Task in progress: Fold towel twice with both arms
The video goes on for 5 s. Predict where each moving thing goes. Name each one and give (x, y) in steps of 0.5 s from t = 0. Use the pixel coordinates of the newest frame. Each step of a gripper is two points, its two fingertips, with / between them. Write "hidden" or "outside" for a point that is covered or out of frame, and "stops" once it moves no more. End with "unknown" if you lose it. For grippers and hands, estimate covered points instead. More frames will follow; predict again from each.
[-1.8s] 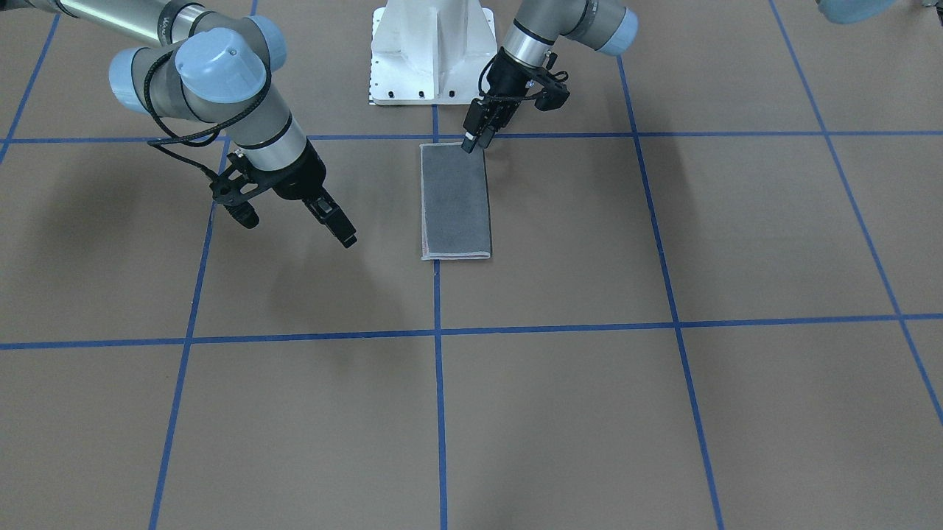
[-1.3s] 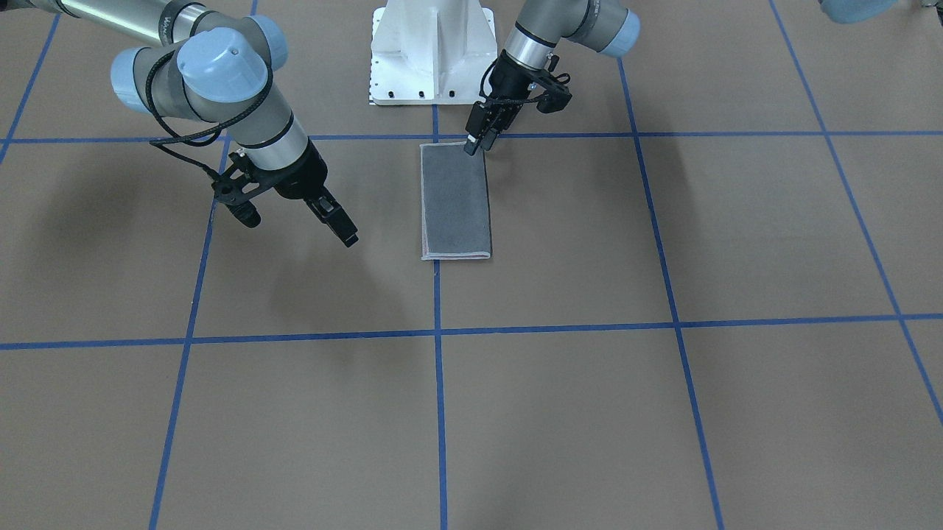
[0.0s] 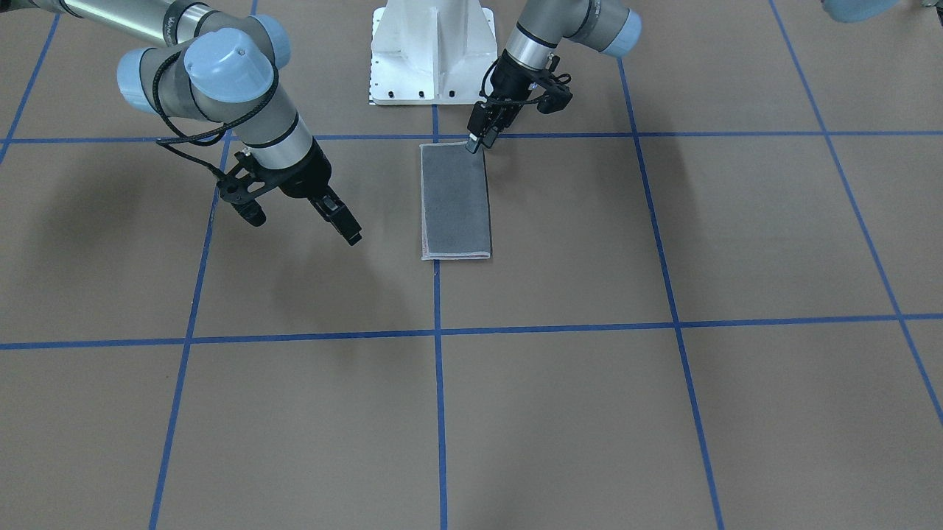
gray towel with pink inner side: (455, 202) (455, 202) (455, 202) (455, 202) (455, 202) (456, 206) (456, 212) (457, 218) (455, 228) (453, 239) (451, 246)
robot's left gripper: (484, 147)/(470, 152) (480, 149)/(472, 152) (479, 149)/(473, 151) (485, 148)/(471, 152) (479, 149)/(472, 152) (474, 148)/(473, 148) (469, 150)/(468, 150) (477, 172)/(476, 172) (478, 188)/(478, 189) (465, 215)/(465, 215) (455, 242)/(455, 242)
robot's right gripper: (356, 240)/(328, 210) (356, 240)/(329, 209) (357, 239)/(330, 209) (358, 239)/(330, 208) (359, 239)/(331, 208) (360, 238)/(332, 208) (357, 239)/(330, 208) (357, 239)/(329, 208) (356, 239)/(329, 208) (343, 243)/(316, 211) (335, 245)/(308, 213)

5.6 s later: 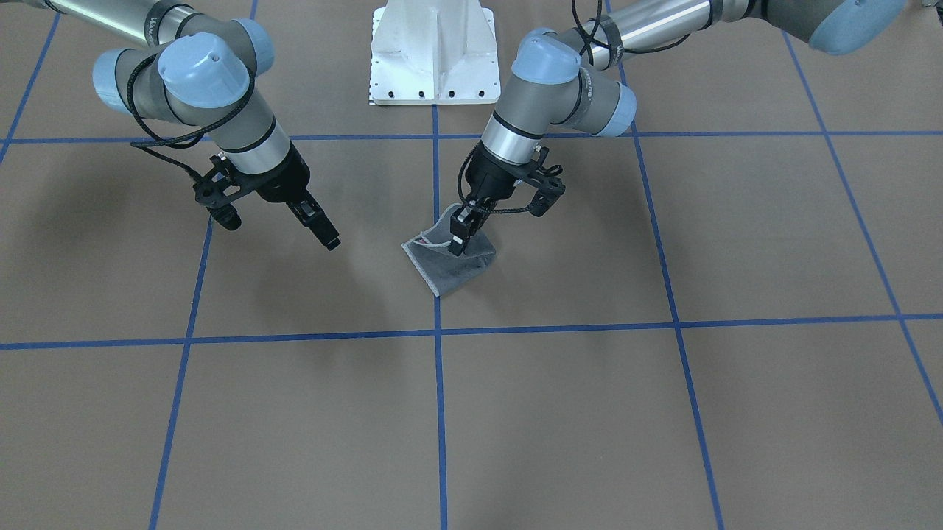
robot's left gripper: (454, 253)/(454, 253) (446, 263)/(445, 263) (431, 285)/(429, 287) (440, 288)/(416, 310) (466, 274)/(440, 302) (513, 262)/(491, 292) stops
robot's right gripper: (334, 245)/(308, 213) (334, 245)/(308, 213) (333, 245)/(307, 213) (333, 245)/(308, 213) (362, 238)/(335, 209) (404, 251)/(377, 223) (423, 260)/(400, 239) (425, 257)/(405, 241) stops

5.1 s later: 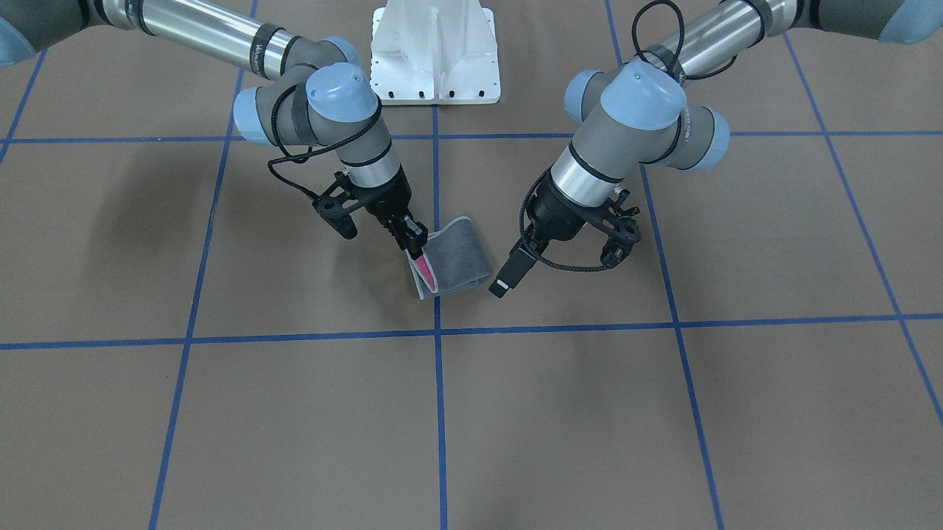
robot's right gripper: (418, 256)/(407, 247) (417, 257)/(407, 249) (416, 256)/(410, 251) (413, 252)/(413, 252) (411, 246)/(411, 246) (404, 237)/(404, 237) (405, 238)/(405, 238) (405, 240)/(404, 239) (414, 247)/(392, 227) (424, 243)/(398, 217) (428, 249)/(413, 231)

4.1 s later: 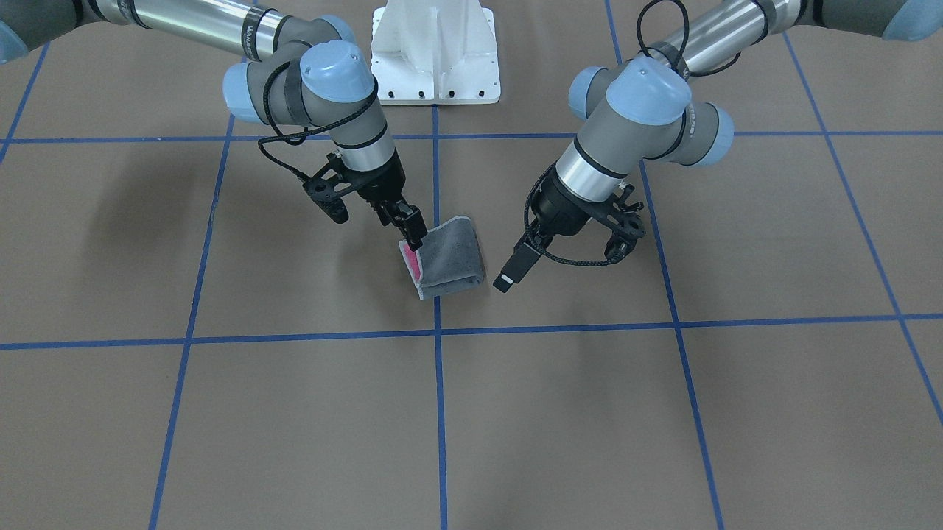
robot's right gripper: (416, 247)/(391, 224) (424, 244)/(399, 218) (428, 249)/(415, 232) (424, 247)/(417, 238) (421, 240)/(421, 240) (420, 238)/(420, 238) (419, 237)/(414, 231) (424, 242)/(408, 225) (421, 240)/(411, 229) stops

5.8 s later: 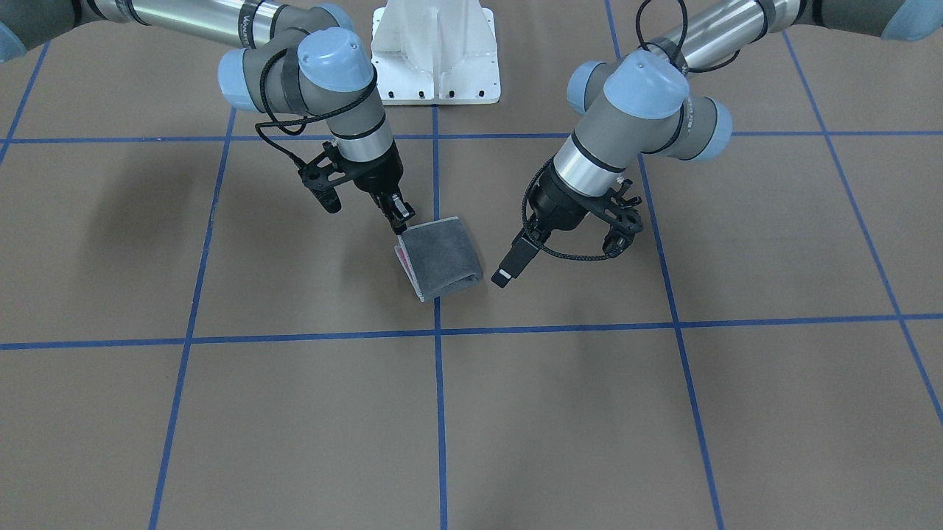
robot's left gripper: (518, 253)/(497, 283) (518, 253)/(497, 282) (511, 254)/(489, 284) (494, 264)/(470, 293) (568, 234)/(527, 247) (739, 228)/(683, 225) (878, 237)/(819, 226) outside/(892, 221) outside/(892, 215) outside/(927, 215) outside
robot's right gripper: (401, 231)/(401, 231) (394, 233)/(394, 233) (395, 242)/(386, 232) (368, 256)/(340, 226) (276, 279)/(241, 251) (152, 290)/(104, 271) (55, 267)/outside (7, 238)/outside outside outside outside

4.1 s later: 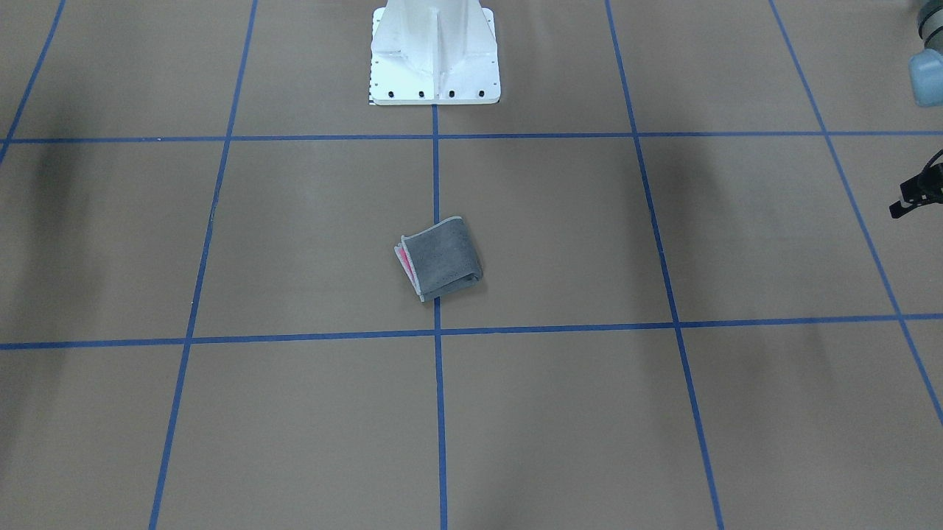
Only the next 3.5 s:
robot's left gripper: outside/(893, 215) outside/(933, 216) outside outside outside/(942, 210) outside/(933, 207) stops

